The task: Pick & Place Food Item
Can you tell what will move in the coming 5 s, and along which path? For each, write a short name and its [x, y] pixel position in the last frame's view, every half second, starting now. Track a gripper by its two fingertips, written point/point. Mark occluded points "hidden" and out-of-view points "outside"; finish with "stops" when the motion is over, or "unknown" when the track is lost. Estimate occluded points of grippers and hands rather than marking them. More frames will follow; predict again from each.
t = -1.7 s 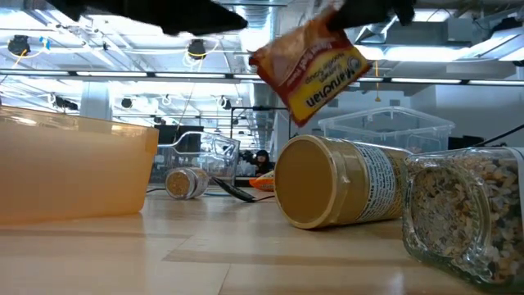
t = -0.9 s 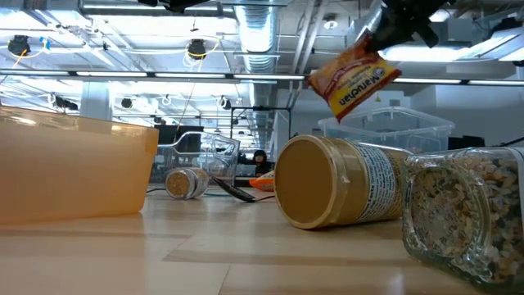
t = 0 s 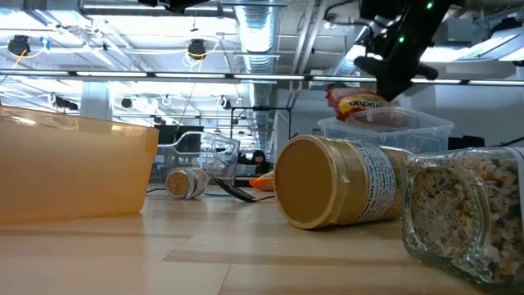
red and yellow ramen packet: [365, 108] [369, 115] [368, 126] [364, 136] [364, 138] [363, 143] stops
robot's left gripper: outside outside outside outside outside outside outside [219, 2]/outside outside outside outside
robot's right gripper: [377, 107]/[377, 107] [387, 119]/[387, 119] [388, 119]/[394, 119] [359, 110]/[371, 111] [355, 133]/[364, 133] [358, 139]/[366, 139] [348, 125]/[355, 127] [342, 68]/[348, 74] outside outside outside

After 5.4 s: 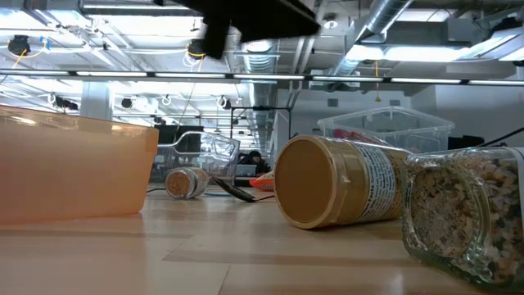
orange and white ramen packet: [282, 181] [282, 181] [282, 181] [282, 181] [282, 181] [282, 181] [281, 181] [285, 178] [283, 153] [242, 56] hidden
robot's left gripper: [313, 19]/[318, 30] [316, 109]/[323, 121] [310, 156]/[315, 165] [307, 169]/[309, 181] [305, 165]/[308, 177] [296, 178]/[300, 187] [298, 187]/[298, 187] [312, 171]/[312, 171] [301, 142]/[301, 142] outside outside

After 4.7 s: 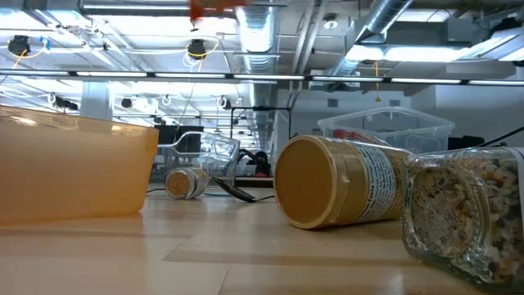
orange and white ramen packet: [217, 2] hidden hidden hidden [187, 1] [187, 1] [200, 1] [237, 4] [280, 7] [340, 34] [363, 74]
robot's right gripper: outside outside outside outside outside outside outside outside outside [343, 4]/[343, 4] [363, 56]/[363, 56]

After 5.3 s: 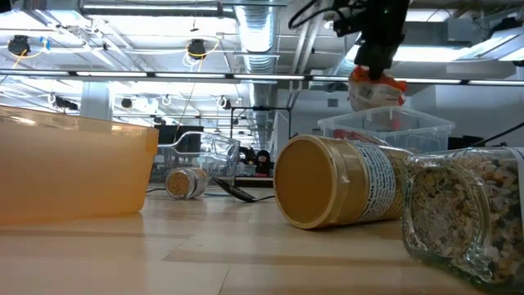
orange and white ramen packet: [377, 98] [391, 116] [400, 124] [406, 129] [410, 138] [406, 143] [406, 141] [406, 141] [401, 145] stops
robot's right gripper: [373, 77]/[373, 77] [387, 92]/[387, 92] [396, 100]/[396, 100] [402, 106]/[402, 106] [405, 121]/[405, 121] [396, 129]/[399, 124] [390, 108]/[398, 104] [411, 132]/[411, 132] [410, 137]/[410, 137] [397, 97]/[397, 97] [383, 39]/[383, 39]

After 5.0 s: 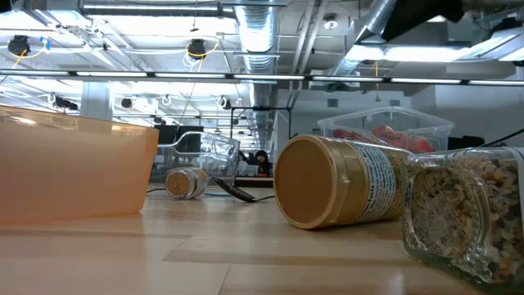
robot's right gripper: [383, 39]/[383, 39] [438, 16]/[438, 16] [449, 19]/[446, 27] [436, 40]/[438, 55] outside outside outside outside outside outside outside

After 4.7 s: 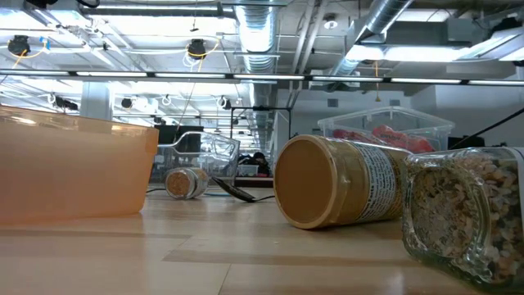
blue and white food packet: hidden [475, 78] [358, 31] [299, 33] [241, 27] [214, 25] [245, 50] [306, 68] [367, 86] [401, 115] [400, 125]
robot's right gripper: outside outside outside outside outside outside [240, 9]/[240, 9] [331, 29]/[331, 29] [364, 57]/[364, 57] [395, 99]/[395, 99] [376, 111]/[376, 111]

